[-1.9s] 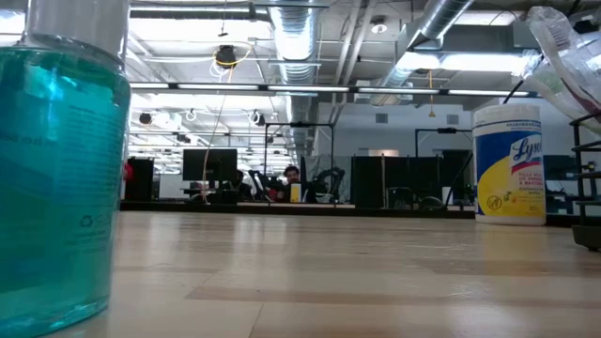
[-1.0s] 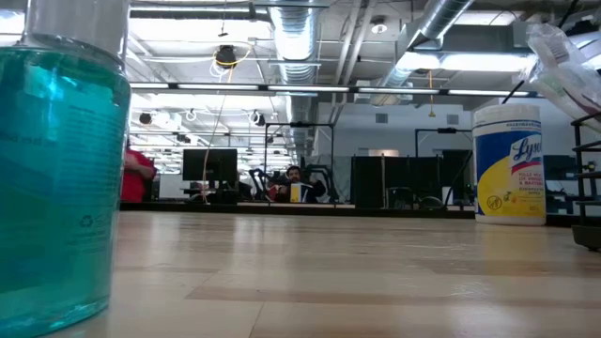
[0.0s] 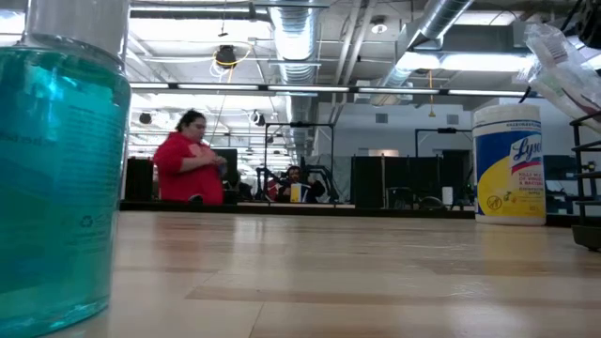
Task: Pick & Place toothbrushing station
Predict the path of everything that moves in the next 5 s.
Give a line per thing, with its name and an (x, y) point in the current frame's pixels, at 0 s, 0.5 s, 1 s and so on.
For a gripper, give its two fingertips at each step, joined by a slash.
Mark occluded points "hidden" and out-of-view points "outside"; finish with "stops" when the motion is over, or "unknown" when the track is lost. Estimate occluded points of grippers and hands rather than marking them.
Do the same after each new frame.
teal mouthwash bottle: (54, 156) (54, 156) (54, 156) (54, 156) (54, 156) (54, 156) (54, 156) (54, 156) (54, 156) (74, 151) (175, 125)
robot's left gripper: outside outside outside outside outside (165, 19)/outside (148, 97)/outside (159, 96)/outside (182, 79)/outside (204, 94)/outside (161, 71)/(97, 23)

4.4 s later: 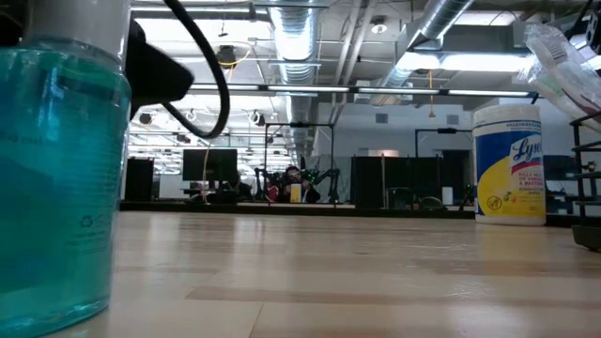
teal mouthwash bottle: (54, 156) (155, 131) (255, 105) (355, 80) (428, 35) (495, 12) (549, 8) (591, 8) hidden hidden hidden
robot's left gripper: (199, 93)/outside (182, 85)/(105, 26) (193, 60)/(151, 23) (390, 28)/outside (452, 2)/outside outside outside outside outside outside outside

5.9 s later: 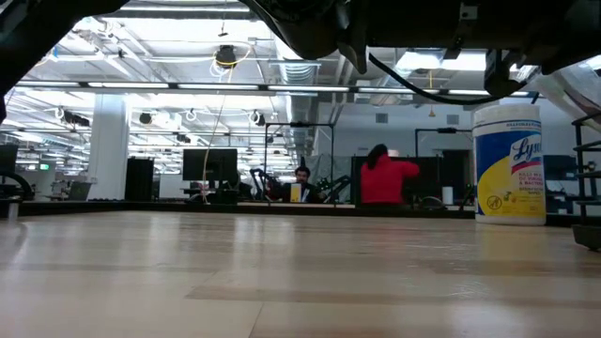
toothbrushes in clear plastic wrap: (580, 95) (580, 95) (581, 100) (582, 105) (578, 109) (574, 109) (569, 107) stops
robot's left gripper: outside outside outside outside outside outside outside outside outside outside (227, 6)/outside

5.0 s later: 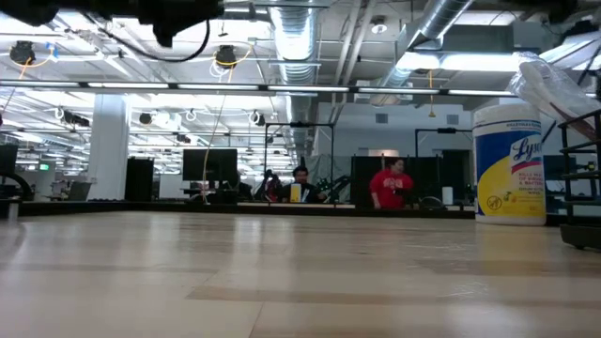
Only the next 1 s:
robot's left gripper: (227, 6)/outside (223, 16)/(223, 6) (212, 61)/(211, 53)
robot's right gripper: outside outside/(477, 4) (459, 48)/(458, 52)

